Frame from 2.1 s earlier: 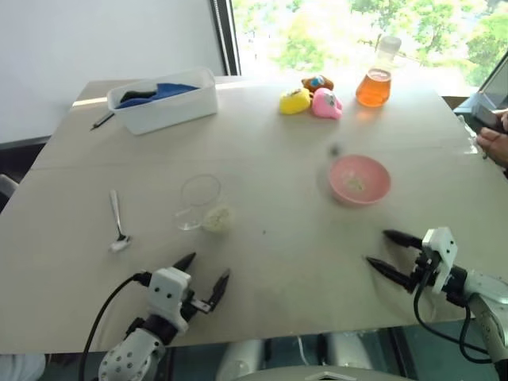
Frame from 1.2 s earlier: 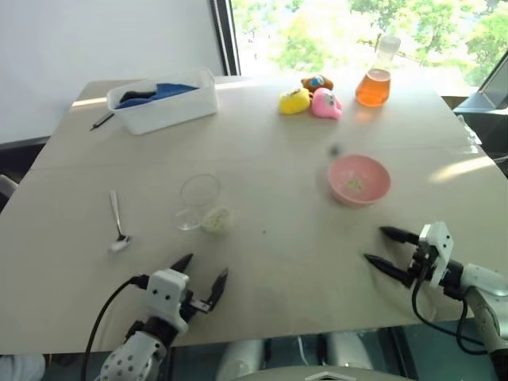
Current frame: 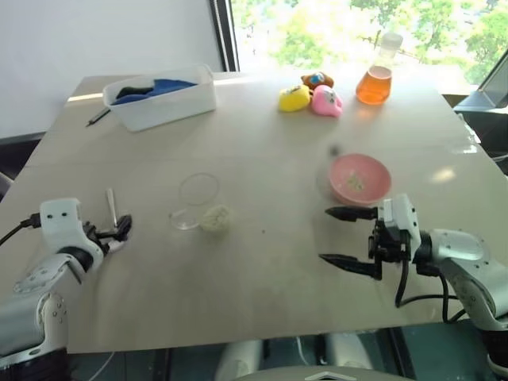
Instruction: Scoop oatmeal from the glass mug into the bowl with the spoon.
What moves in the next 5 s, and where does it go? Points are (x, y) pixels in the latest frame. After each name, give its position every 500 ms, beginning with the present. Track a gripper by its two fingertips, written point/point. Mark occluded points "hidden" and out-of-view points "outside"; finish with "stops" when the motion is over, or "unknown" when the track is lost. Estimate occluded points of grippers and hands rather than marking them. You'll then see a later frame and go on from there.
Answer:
metal spoon: (115, 222) (114, 223) (101, 211) (87, 195) (111, 157) (175, 144) (239, 131) (266, 127) (267, 128) (283, 119) (298, 109)
glass mug with oatmeal: (202, 205) (198, 206) (197, 207) (199, 206) (198, 206) (194, 208) (190, 209) (189, 210) (189, 210) (192, 208) (194, 206)
left gripper: (102, 230)/(129, 216) (102, 229)/(138, 219) (92, 218)/(114, 213) (82, 202)/(94, 200) (107, 163)/(115, 162) (171, 148)/(177, 150) (235, 132)/(240, 137) (261, 128)/(266, 133) (256, 121)/(266, 136) (199, 172)/(219, 180) (141, 223)/(172, 224)
right gripper: (325, 211)/(318, 256) (320, 206)/(313, 253) (317, 201)/(310, 247) (315, 195)/(307, 239) (307, 167)/(298, 204) (289, 126)/(282, 149) (270, 85)/(265, 94) (271, 74)/(267, 76) (281, 80)/(278, 83) (303, 72)/(300, 74) (325, 64)/(321, 66)

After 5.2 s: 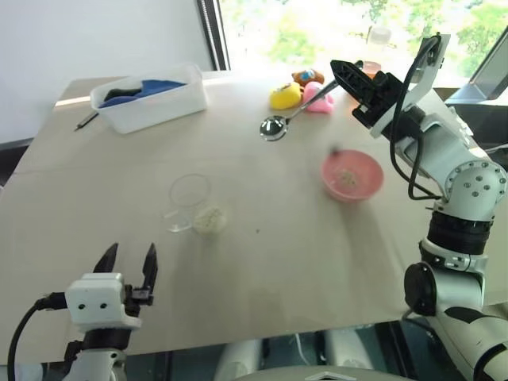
metal spoon: (305, 106) (306, 105) (307, 104) (305, 105) (304, 107) (301, 109) (271, 124) (253, 121) (263, 117) (259, 150) (262, 162)
glass mug with oatmeal: (195, 206) (195, 206) (195, 206) (191, 208) (190, 209) (188, 211) (210, 187) (229, 174) (232, 184) (237, 181) (244, 177)
left gripper: (118, 243)/(153, 242) (136, 227)/(168, 231) (152, 213)/(181, 219) (156, 213)/(176, 216) (152, 204)/(170, 212) (155, 198)/(163, 204) (180, 174)/(186, 178) (205, 156)/(211, 160) (211, 158)/(216, 163) (213, 154)/(217, 161) (221, 152)/(224, 160)
right gripper: (333, 60)/(330, 63) (334, 60)/(331, 62) (335, 59)/(332, 61) (333, 60)/(330, 63) (331, 62)/(328, 65) (329, 63)/(326, 65) (288, 75)/(285, 78) (264, 69)/(261, 71) (276, 67)/(273, 69) (265, 106)/(262, 109) (269, 122)/(266, 125)

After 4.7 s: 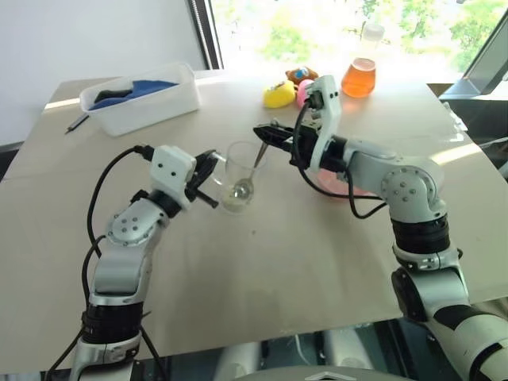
metal spoon: (253, 167) (268, 160) (268, 163) (275, 158) (284, 148) (285, 147) (305, 134) (318, 124) (341, 119) (354, 120) (367, 148)
glass mug with oatmeal: (240, 176) (248, 178) (257, 174) (259, 172) (264, 168) (264, 167) (270, 168) (284, 156) (285, 157) (279, 154) (273, 157)
left gripper: (215, 150)/(218, 158) (225, 154)/(228, 162) (233, 149)/(236, 157) (236, 147)/(239, 155) (242, 144)/(245, 152) (244, 144)/(246, 151) (247, 144)/(250, 151) (260, 134)/(264, 141) (261, 134)/(264, 141) (256, 131)/(259, 138) (251, 133)/(254, 140)
right gripper: (256, 126)/(253, 129) (277, 120)/(274, 122) (275, 127)/(272, 129) (287, 121)/(284, 124) (298, 110)/(294, 113) (298, 109)/(295, 111) (329, 100)/(325, 102) (351, 90)/(348, 94) (380, 89)/(377, 94) (395, 91)/(392, 96) (396, 114)/(393, 119)

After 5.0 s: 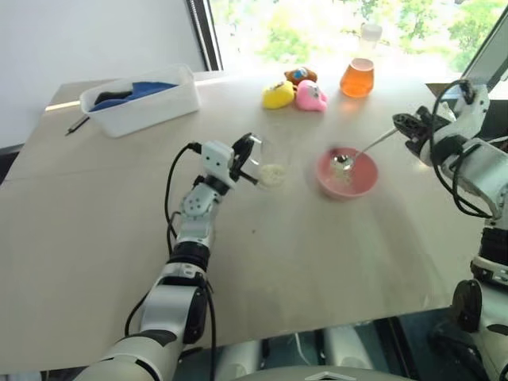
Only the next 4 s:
metal spoon: (367, 148) (347, 139) (350, 96) (310, 119) (285, 153) (275, 163) (276, 165) (280, 166) (287, 167)
glass mug with oatmeal: (273, 157) (271, 159) (268, 160) (270, 162) (269, 169) (268, 171) (268, 171) (272, 170) (279, 171)
left gripper: (251, 133)/(254, 140) (248, 134)/(252, 141) (246, 137)/(250, 143) (249, 137)/(252, 144) (247, 144)/(251, 151) (238, 141)/(251, 158) (230, 153)/(248, 162) (209, 187)/(232, 200) (185, 234)/(218, 248)
right gripper: (396, 114)/(393, 119) (346, 102)/(341, 106) (375, 46)/(372, 50) (326, 74)/(323, 78) (304, 85)/(299, 88) (310, 75)/(302, 78) (315, 83)/(306, 86) (379, 149)/(359, 165) (378, 209)/(356, 229)

